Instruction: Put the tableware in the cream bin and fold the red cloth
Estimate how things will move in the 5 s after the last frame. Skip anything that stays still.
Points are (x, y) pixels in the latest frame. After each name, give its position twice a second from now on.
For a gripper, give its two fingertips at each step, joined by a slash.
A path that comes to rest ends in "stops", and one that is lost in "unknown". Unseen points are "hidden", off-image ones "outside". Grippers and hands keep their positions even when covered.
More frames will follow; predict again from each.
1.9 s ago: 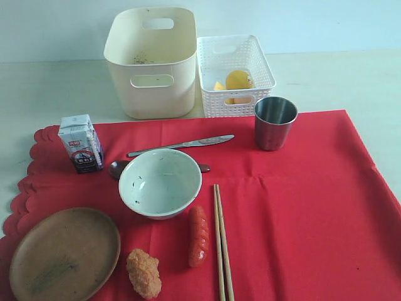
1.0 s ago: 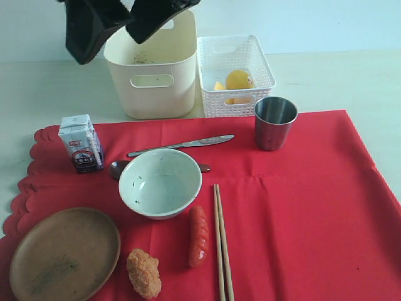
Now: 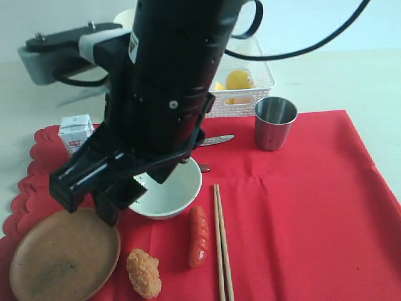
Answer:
fried chicken piece: (143, 273) (143, 273) (143, 273) (144, 272) (145, 272) (141, 261) (146, 194) (204, 101) (257, 63) (256, 54) (239, 56)
black robot gripper: (112, 224)/(160, 182) (115, 253)/(163, 210) (119, 282)/(166, 237) (126, 297)/(163, 259) (135, 292)/(157, 268) (134, 277)/(156, 257) (139, 209)/(162, 199) (197, 110)/(218, 105) (252, 69)/(270, 64) (252, 58)/(267, 56) (235, 59)/(249, 56)

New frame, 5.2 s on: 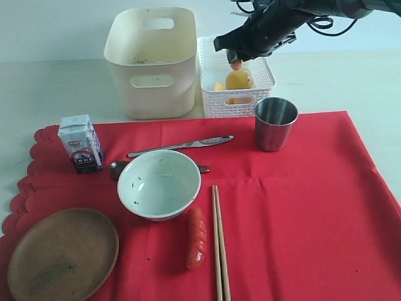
fried chicken piece: (235, 60) (226, 73) (217, 80) (212, 83) (212, 83) (212, 83) (212, 83) (212, 83) (212, 83) hidden (212, 83)
black robot gripper: (231, 62)/(244, 60) (226, 75)/(249, 71) (225, 52)/(255, 47) (229, 38)/(265, 33) (238, 36)/(276, 33) outside outside (312, 82)/(360, 73) (272, 196)/(341, 188) (214, 269)/(264, 265) (190, 268)/(219, 256)

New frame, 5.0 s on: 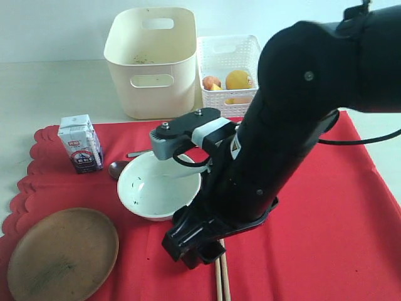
red sausage: hidden hidden (197, 238) (197, 238) (205, 245) (219, 257) (212, 231) (210, 167) (288, 36) (301, 33) (270, 43)
pair of wooden chopsticks: (220, 245) (220, 245) (220, 245) (220, 245) (223, 245) (230, 246) stops
black robot gripper: (190, 268)/(219, 256) (186, 262)/(220, 244) (182, 256)/(221, 232) (182, 257)/(221, 230) (194, 258)/(221, 240) (209, 268)/(230, 252) (200, 242)/(224, 228) (197, 177)/(223, 169) (281, 47)/(308, 40) (294, 39)/(315, 31) (263, 46)/(280, 40)

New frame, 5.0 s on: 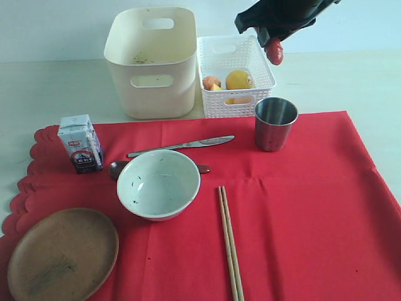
red sausage: (270, 43) (249, 54) (231, 63) (226, 68) (222, 74) stops
black robot gripper: (263, 46)/(280, 40) (242, 56)/(258, 51) (226, 60)/(243, 56) (231, 45)/(256, 38) (236, 30)/(270, 21) outside outside (60, 46)/(113, 37) (45, 118)/(93, 98) (52, 140)/(104, 118) (48, 139)/(106, 119)

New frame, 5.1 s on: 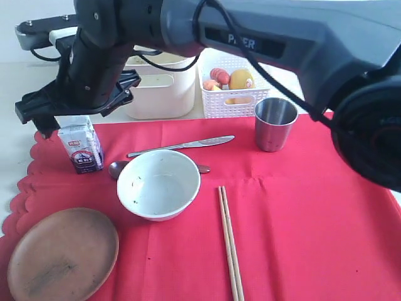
small milk carton: (81, 144) (81, 144) (83, 143) (88, 132) (94, 85) (99, 38) (136, 7) hidden hidden hidden (273, 24)
black robot gripper: (46, 138)/(105, 118) (45, 153)/(106, 128) (49, 159)/(106, 136) (63, 139)/(103, 127) (68, 89)/(110, 77) (72, 39)/(117, 27) outside outside outside outside (262, 14)/(293, 14)

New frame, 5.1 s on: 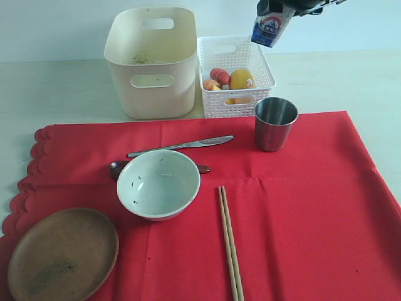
small milk carton: (273, 24) (251, 30) (240, 38) (234, 53) stops
black robot gripper: (262, 14)/(293, 14) (243, 24)/(264, 27) (232, 39)/(249, 44) (226, 44)/(243, 51) (231, 25)/(249, 29) (238, 2)/(257, 0) (247, 22)/(285, 25) outside outside outside (313, 94)/(358, 83)

